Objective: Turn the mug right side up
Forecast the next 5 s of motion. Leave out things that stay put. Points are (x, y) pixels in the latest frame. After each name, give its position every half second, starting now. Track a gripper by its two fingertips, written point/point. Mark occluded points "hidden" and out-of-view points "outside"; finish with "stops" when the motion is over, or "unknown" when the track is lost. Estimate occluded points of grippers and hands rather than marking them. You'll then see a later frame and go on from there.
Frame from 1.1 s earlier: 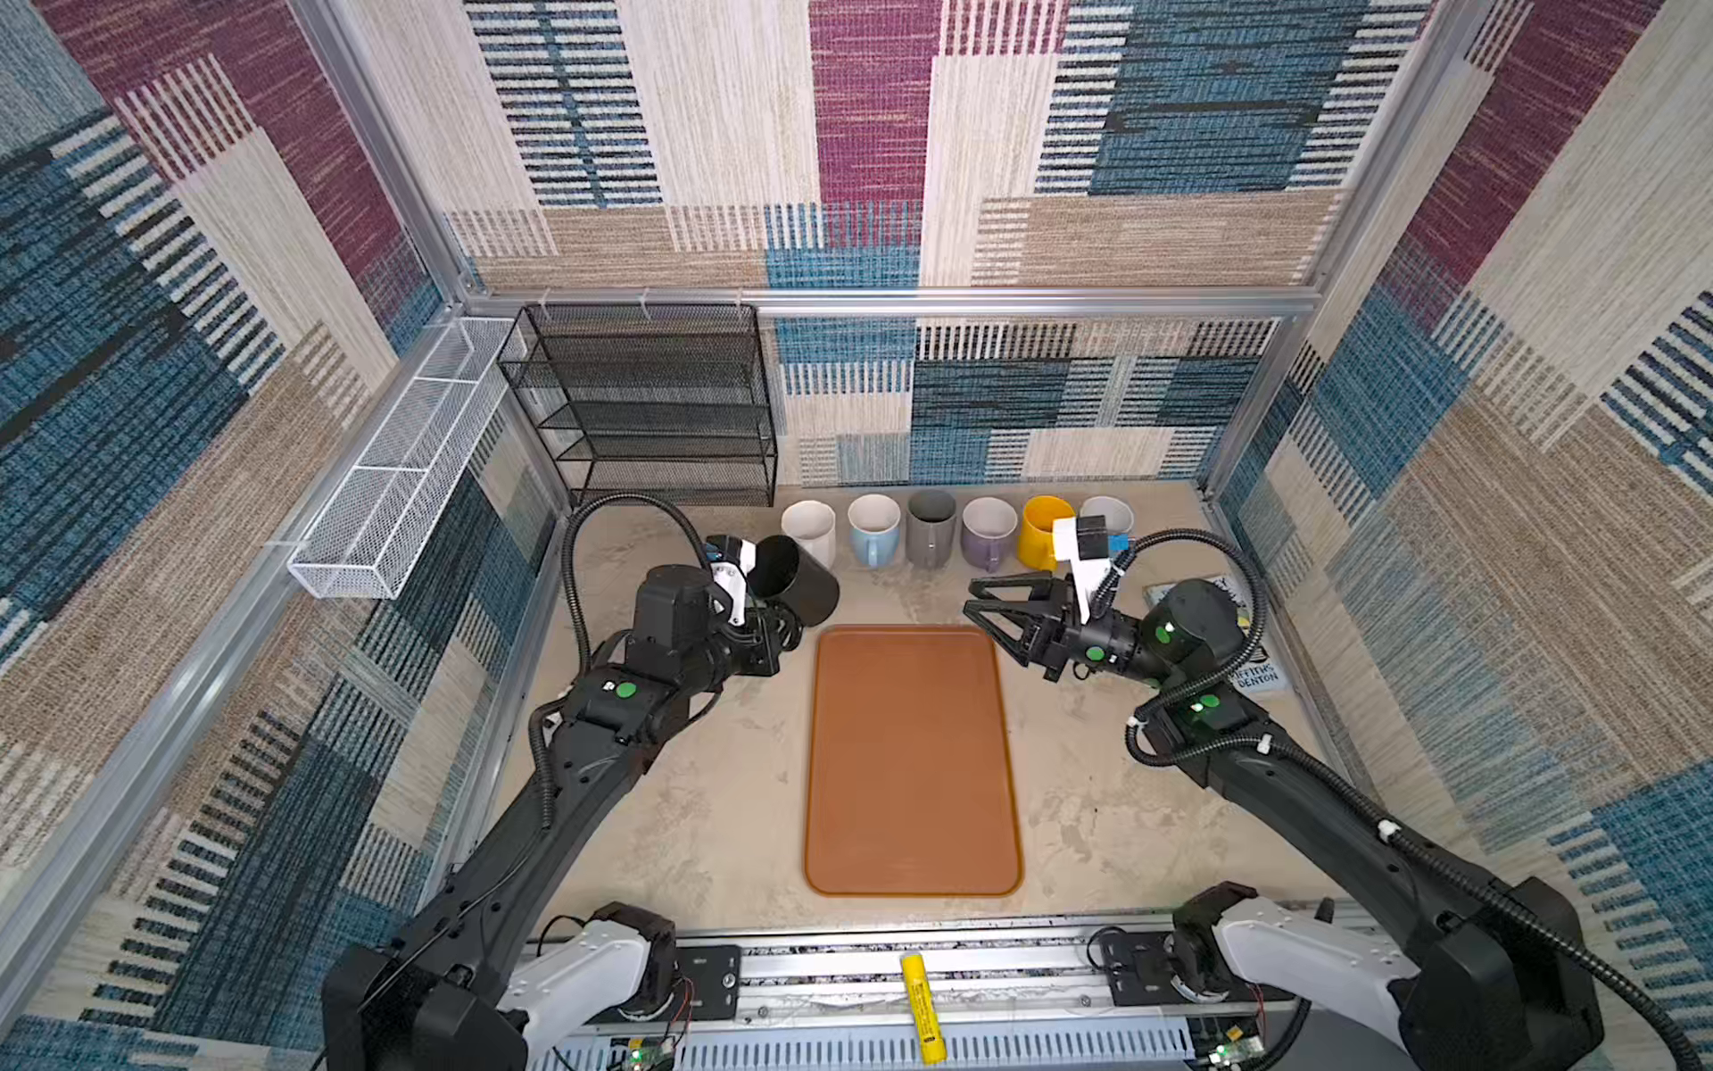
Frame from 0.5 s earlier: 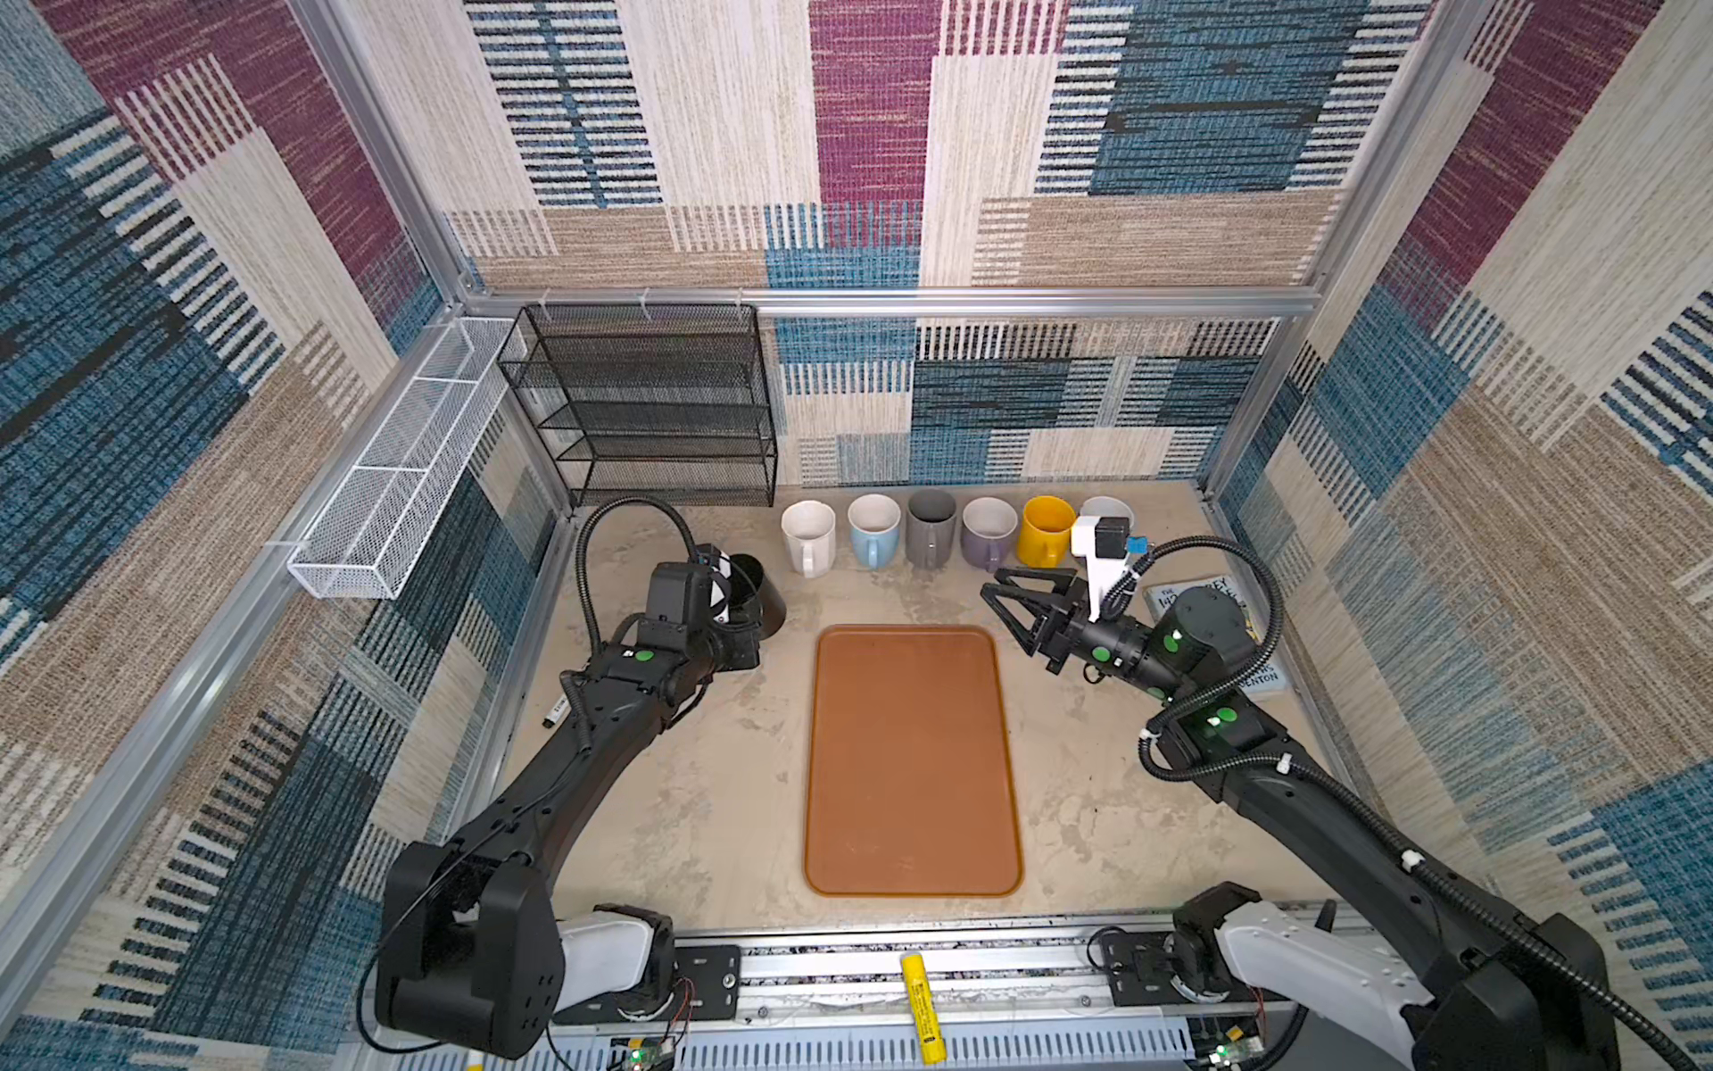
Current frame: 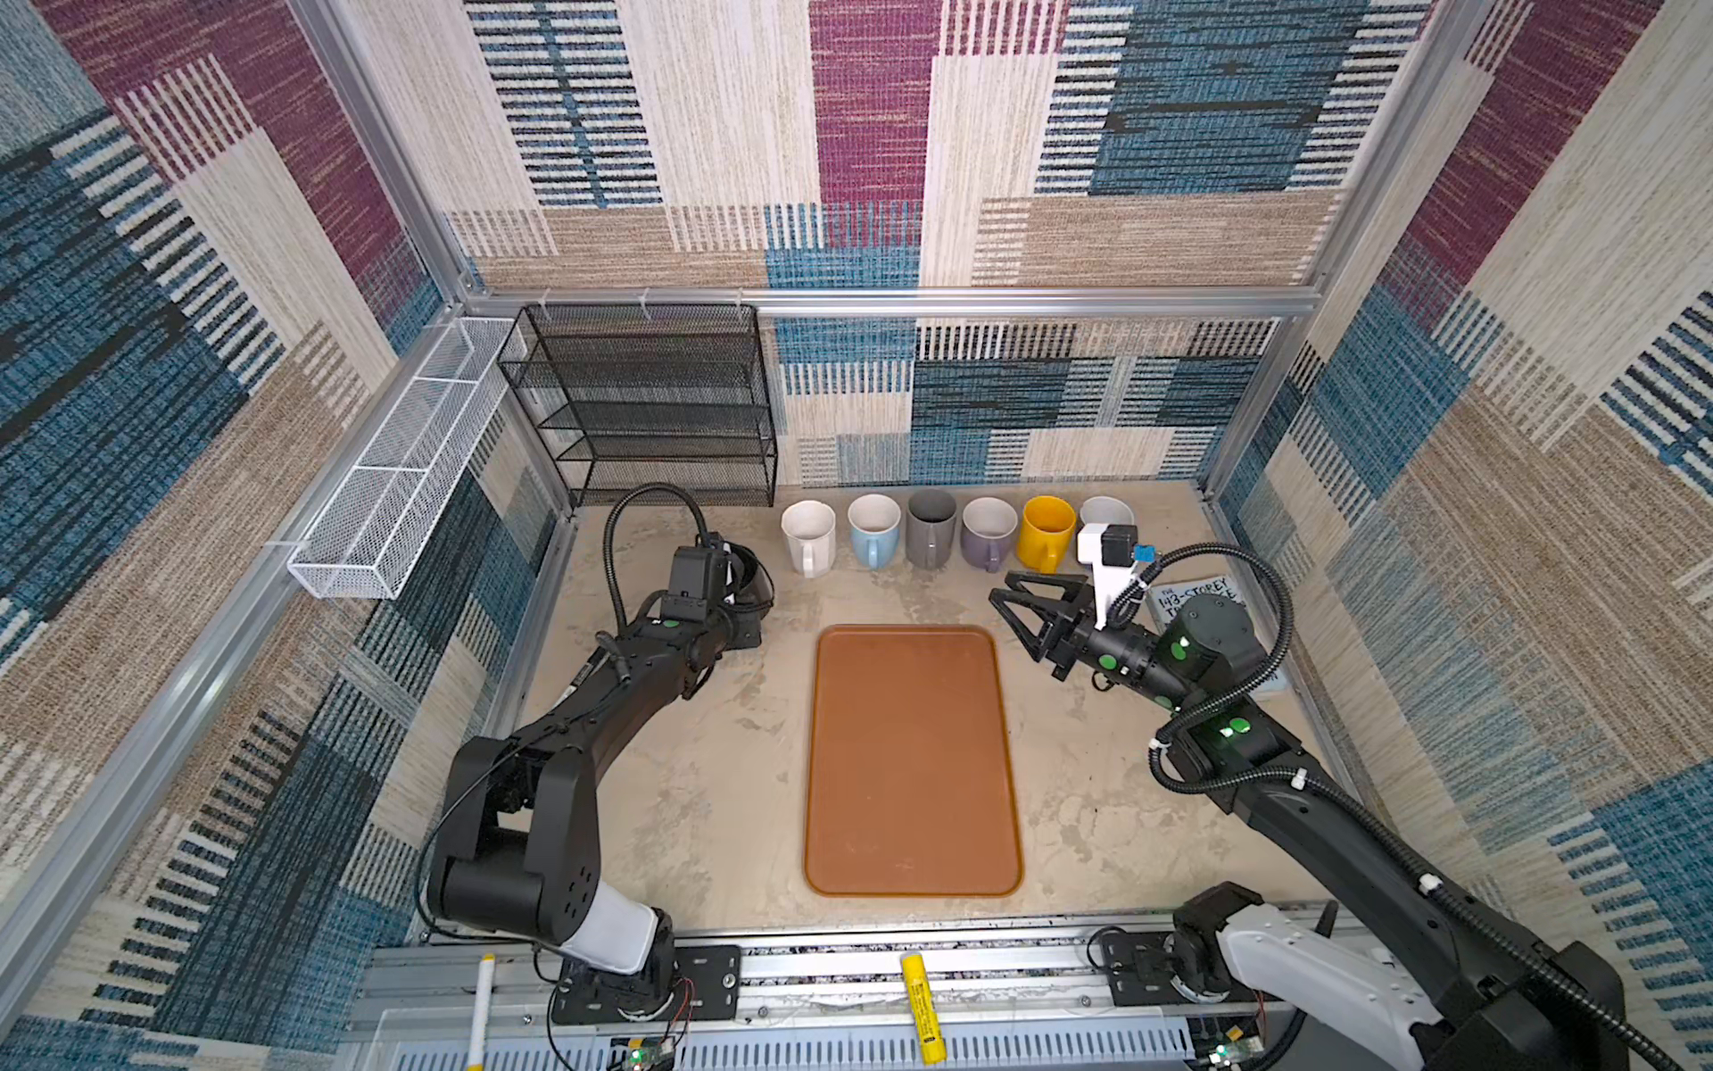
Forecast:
robot's left gripper: (734, 615)/(742, 615) (734, 590)/(742, 589) (742, 577)/(750, 576) (747, 564)/(755, 563) (748, 570)/(756, 569) (750, 569)/(758, 569) (751, 568)/(758, 567) (748, 573)/(759, 572) (742, 575)/(766, 573) (737, 571)/(769, 568) (718, 559)/(769, 554)

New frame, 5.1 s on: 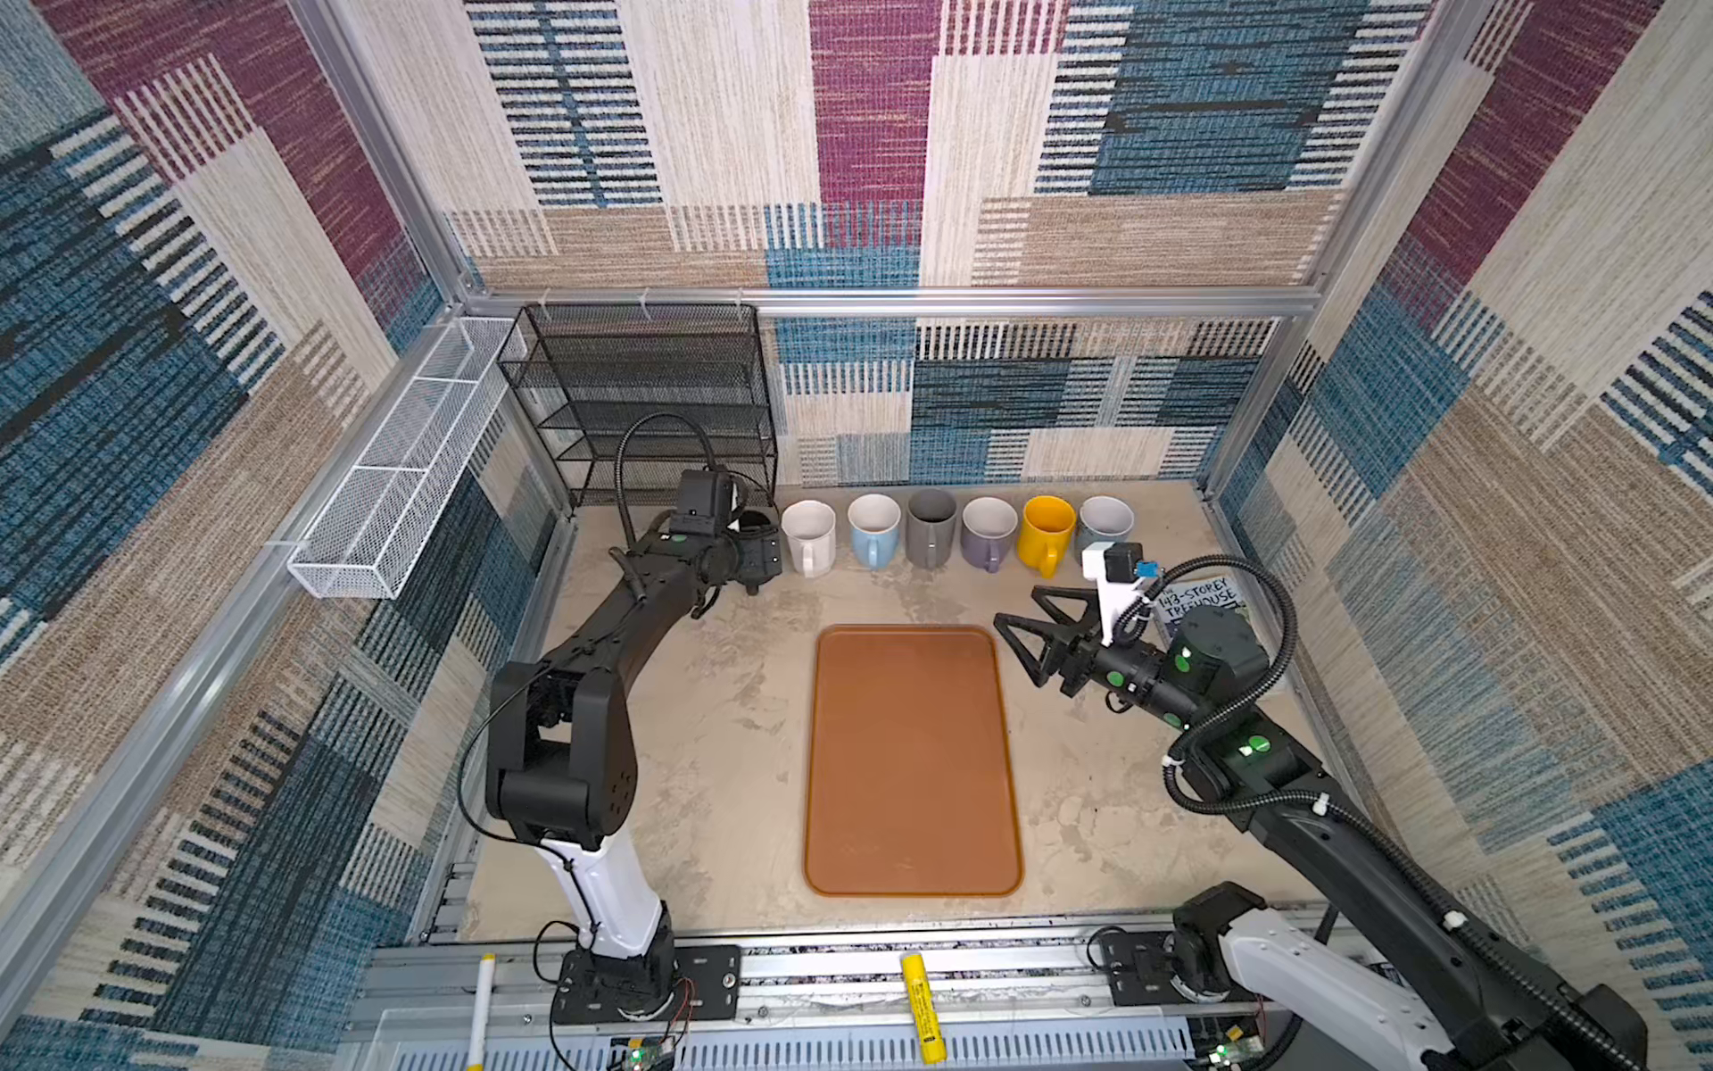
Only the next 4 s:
robot's left gripper: (711, 556)/(773, 550) (691, 553)/(760, 551) (660, 584)/(733, 586) (615, 659)/(686, 648) (612, 662)/(680, 647) (628, 663)/(695, 652) (625, 650)/(693, 639) (630, 649)/(696, 639) (647, 643)/(712, 639)
robot's right gripper: (997, 618)/(1032, 592) (1023, 598)/(1078, 575) (1084, 581)/(1152, 572) (1142, 595)/(1208, 601) (1128, 611)/(1195, 612) (1120, 632)/(1186, 633) (1096, 626)/(1161, 622) stops

